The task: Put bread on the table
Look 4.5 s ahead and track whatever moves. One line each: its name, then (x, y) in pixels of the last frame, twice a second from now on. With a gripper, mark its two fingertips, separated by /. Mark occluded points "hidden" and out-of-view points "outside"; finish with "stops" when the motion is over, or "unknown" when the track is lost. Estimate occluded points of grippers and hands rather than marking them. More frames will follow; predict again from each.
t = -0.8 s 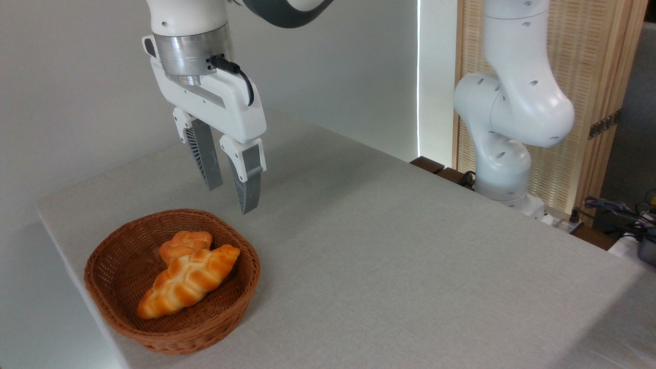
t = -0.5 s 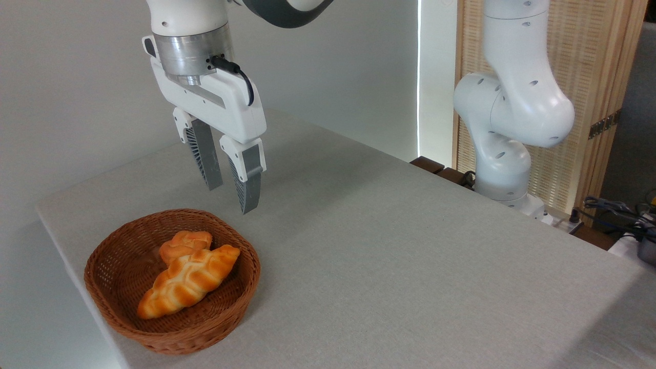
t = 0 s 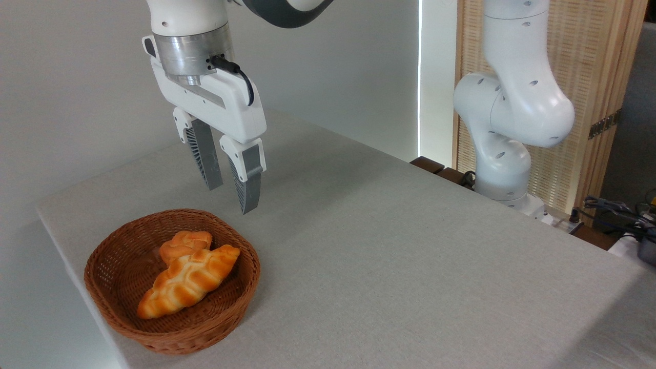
long golden croissant: (189, 281) (189, 281) (189, 281) (189, 281) (187, 283) (183, 280) (178, 276) (197, 259) (232, 233) (267, 207)
robot gripper: (214, 188)/(249, 211) (214, 190)/(249, 212) (213, 201)/(244, 224) (187, 248)/(215, 276) (191, 268)/(214, 289) (187, 266)/(207, 285) (181, 259)/(198, 275) (198, 241)/(215, 256) (232, 216)/(248, 230) (265, 191)/(282, 203)

